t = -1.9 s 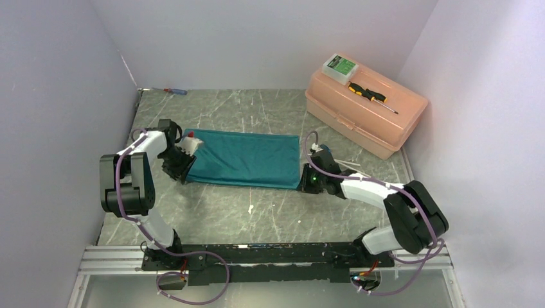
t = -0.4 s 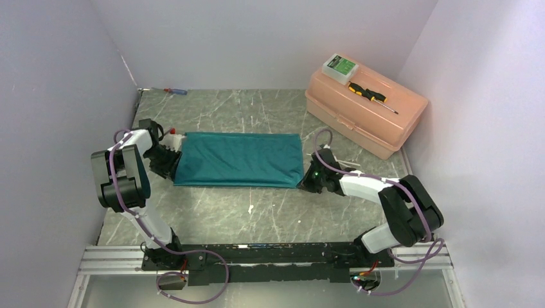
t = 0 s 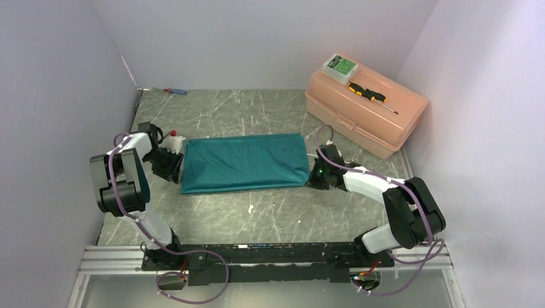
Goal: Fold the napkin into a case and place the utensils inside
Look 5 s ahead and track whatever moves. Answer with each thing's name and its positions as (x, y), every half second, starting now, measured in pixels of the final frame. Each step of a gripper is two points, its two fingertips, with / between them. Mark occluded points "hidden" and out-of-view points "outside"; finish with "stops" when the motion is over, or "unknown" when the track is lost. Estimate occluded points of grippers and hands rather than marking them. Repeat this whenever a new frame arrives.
left gripper: (175, 184)/(180, 181) (173, 165)/(178, 164) (179, 153)/(184, 152) (182, 149)/(187, 147) (183, 147)/(189, 145) (184, 146)/(188, 145) (185, 145)/(187, 145) (185, 145)/(186, 144) (183, 143)/(186, 142) (198, 141)/(202, 140) (195, 146)/(199, 144)
right gripper: (307, 183)/(308, 186) (302, 173)/(310, 177) (293, 135)/(300, 139) (298, 136)/(303, 140) (301, 135)/(304, 139) (301, 135)/(304, 138) (300, 135)/(303, 137) (300, 132)/(302, 134) (298, 132)/(301, 134) stops

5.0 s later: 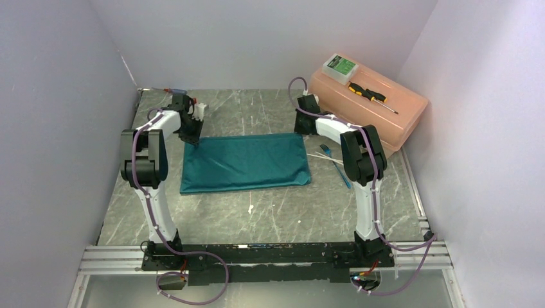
teal cloth napkin: (245, 163) (245, 163) (245, 163) (245, 163) (245, 163) (245, 163) (245, 163) (243, 163) (232, 163) (221, 164) (217, 164)
left gripper: (195, 146)/(198, 145) (192, 146)/(195, 145) (192, 145)/(195, 145) (192, 145)/(195, 145) (192, 145)/(195, 145) (192, 145)/(195, 145) (192, 145)/(195, 145) (187, 144)/(193, 143) (179, 174)/(184, 172) (181, 179)/(184, 177) (181, 180)/(184, 178)
right gripper: (295, 132)/(298, 134) (295, 132)/(298, 134) (296, 144)/(301, 148) (307, 181)/(311, 185) (304, 177)/(314, 182) (303, 179)/(310, 187) (306, 181)/(308, 184) (303, 169)/(305, 172) (251, 163)/(253, 166) (210, 170)/(214, 172) (193, 174)/(196, 176)

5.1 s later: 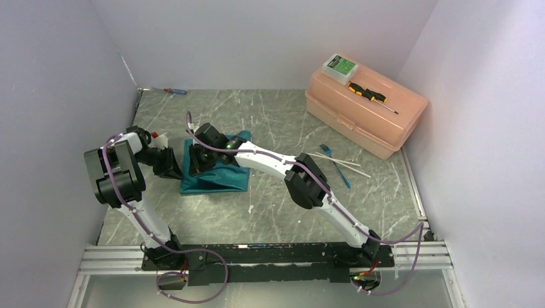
teal cloth napkin: (216, 164) (215, 164) (215, 164) (216, 164) (216, 164) (216, 164) (216, 164) (216, 164) (217, 164) (220, 164) (242, 159)
left gripper: (181, 180)/(184, 178) (175, 174)/(179, 172) (173, 166)/(178, 164) (191, 176)/(195, 173) (185, 188)/(188, 187) (184, 190)/(187, 188) (184, 190)/(186, 188) (184, 190)/(186, 188) (184, 189)/(187, 188) (187, 187)/(190, 185) (198, 179)/(201, 176)
right gripper: (190, 174)/(193, 176) (193, 159)/(203, 159) (220, 128)/(232, 130) (245, 143)/(252, 144) (240, 140)/(249, 142) (241, 144)/(249, 146) (246, 142)/(254, 144) (248, 136)/(256, 139) (243, 141)/(250, 144) (252, 147)/(254, 149) (278, 155)/(280, 158)

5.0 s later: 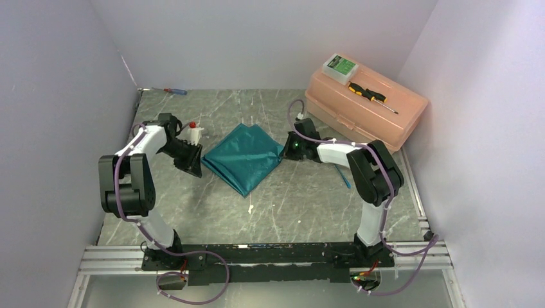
left gripper: (198, 178)/(202, 175) (195, 166)/(199, 164) (192, 165)/(197, 163) stops
right gripper: (280, 156)/(283, 158) (268, 135)/(282, 136) (254, 128)/(267, 128) (250, 128)/(259, 130) (252, 128)/(257, 130) (255, 129)/(257, 131) (251, 133)/(254, 136) (248, 154)/(251, 156) (250, 171)/(254, 173) (248, 181)/(254, 185) (244, 186)/(252, 191)

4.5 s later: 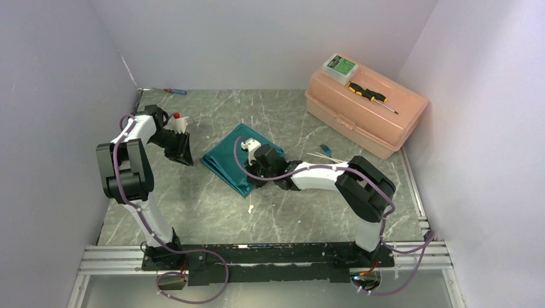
left gripper: (189, 166)/(193, 164) (188, 165)/(193, 164) (198, 157)/(202, 155) (203, 155)/(208, 153) (202, 159)/(207, 157) (202, 160)/(205, 159) (201, 161)/(203, 159) (198, 160)/(201, 158) (204, 154)/(208, 152) (205, 158)/(209, 156) (204, 160)/(208, 158)
right gripper: (248, 182)/(254, 186) (244, 186)/(252, 191) (263, 172)/(270, 177) (277, 162)/(284, 166) (278, 162)/(285, 165) (281, 160)/(285, 163) (283, 155)/(286, 158) (284, 154)/(287, 157) (280, 155)/(286, 158) stops

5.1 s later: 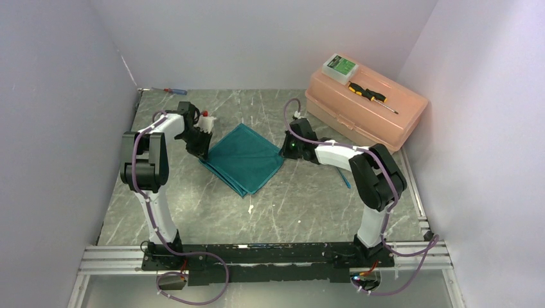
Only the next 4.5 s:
teal cloth napkin: (244, 159) (244, 159) (244, 159) (244, 158) (244, 158) (244, 159) (246, 160) (248, 161) (252, 165) (254, 166)
left gripper: (204, 160)/(208, 158) (204, 160)/(207, 158) (201, 157)/(205, 155) (190, 147)/(195, 145) (177, 134)/(183, 132) (181, 138)/(188, 136) (188, 158)/(198, 155) (195, 179)/(209, 175) (205, 197)/(217, 174) (212, 196)/(221, 165)
right gripper: (279, 154)/(283, 157) (282, 157)/(284, 159) (273, 154)/(279, 159) (248, 173)/(260, 184) (224, 192)/(242, 207) (228, 192)/(243, 203) (238, 192)/(247, 199) (248, 193)/(251, 196) (253, 194)/(256, 197) (256, 193)/(258, 196)

